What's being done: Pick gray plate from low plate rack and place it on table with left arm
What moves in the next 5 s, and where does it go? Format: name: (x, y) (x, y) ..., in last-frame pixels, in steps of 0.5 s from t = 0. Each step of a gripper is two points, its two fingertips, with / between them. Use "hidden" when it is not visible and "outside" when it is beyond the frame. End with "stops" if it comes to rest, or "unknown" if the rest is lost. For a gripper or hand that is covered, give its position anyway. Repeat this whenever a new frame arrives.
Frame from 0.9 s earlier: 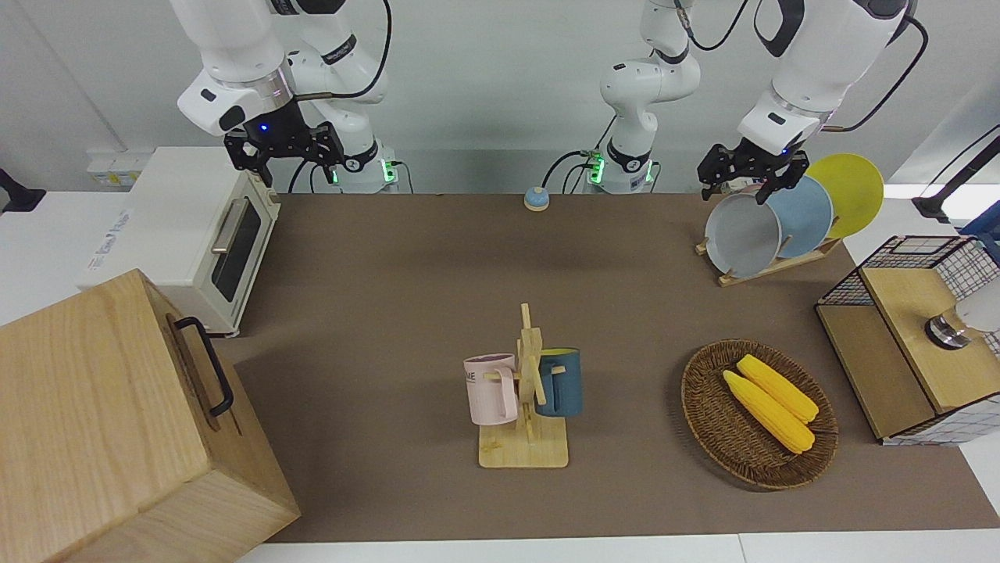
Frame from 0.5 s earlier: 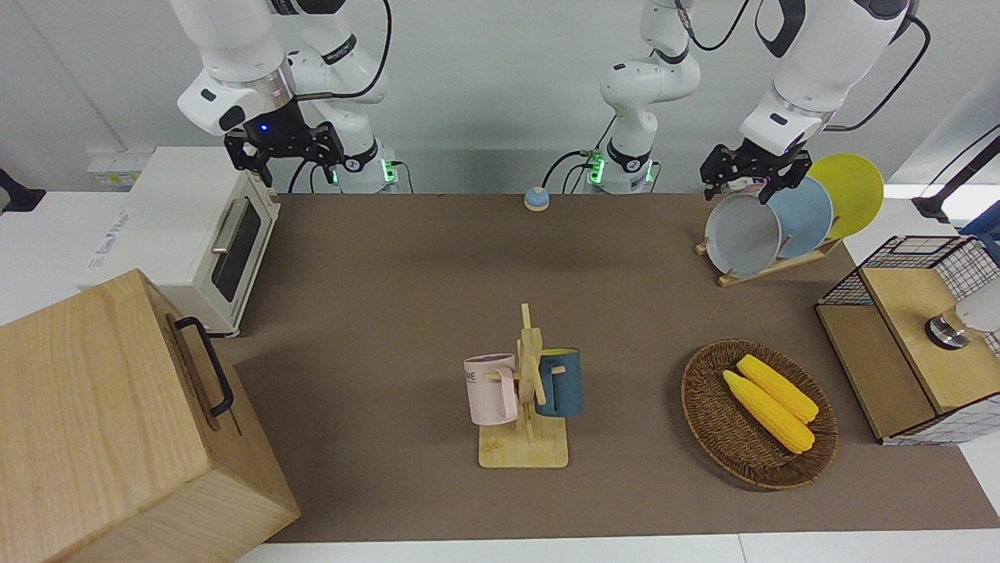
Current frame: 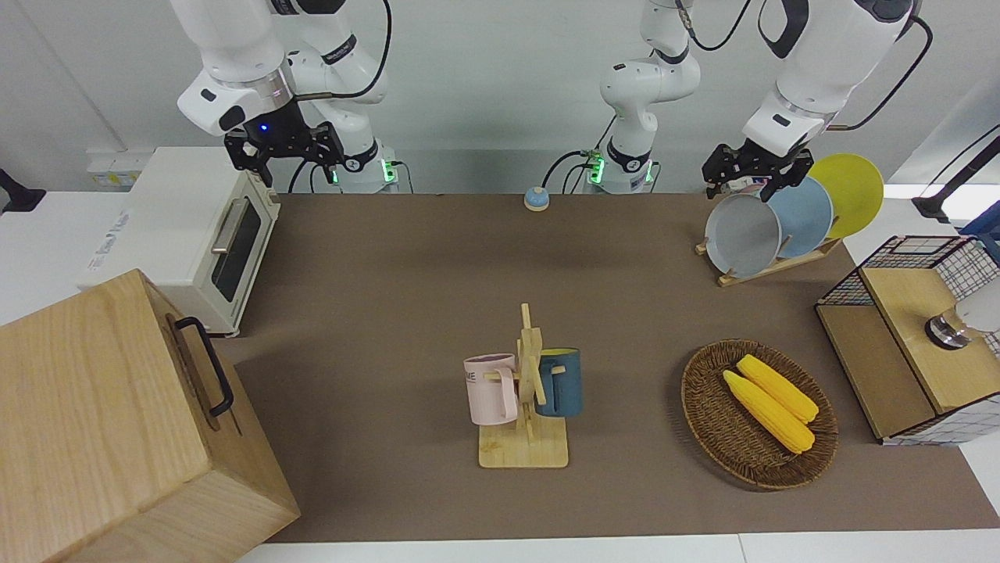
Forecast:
gray plate: (742, 235) (742, 235) (742, 235) (742, 235) (742, 235) (742, 235) (742, 235) (743, 233) (753, 220) (740, 215) (699, 223)
robot's left gripper: (712, 195)/(762, 198) (732, 190)/(781, 188) (744, 186)/(790, 181) (746, 196)/(790, 189) (748, 205)/(790, 196) (750, 215)/(790, 205) (752, 223)/(780, 216) (765, 221)/(771, 219) (773, 209)/(779, 207) (785, 190)/(791, 188) (733, 209)/(739, 209)

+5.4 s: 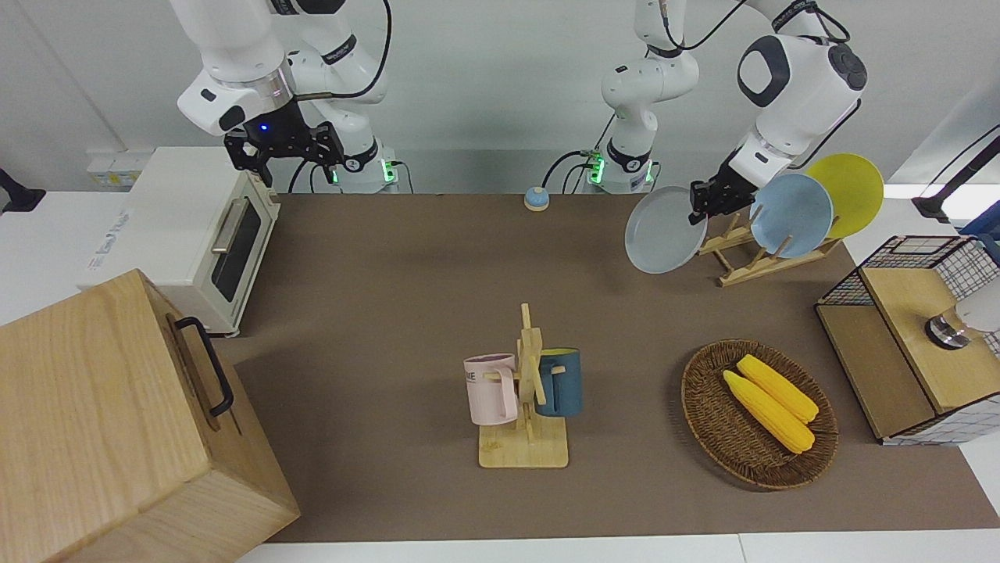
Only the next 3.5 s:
gray plate: (666, 230) (646, 232) (639, 244) (636, 250) (636, 260) stops
robot's left gripper: (694, 221)/(700, 222) (674, 230)/(679, 232) (665, 242)/(669, 244) (660, 249)/(668, 252) (657, 244)/(686, 255) (670, 247)/(702, 257) (705, 229)/(746, 234) (722, 212)/(770, 215)

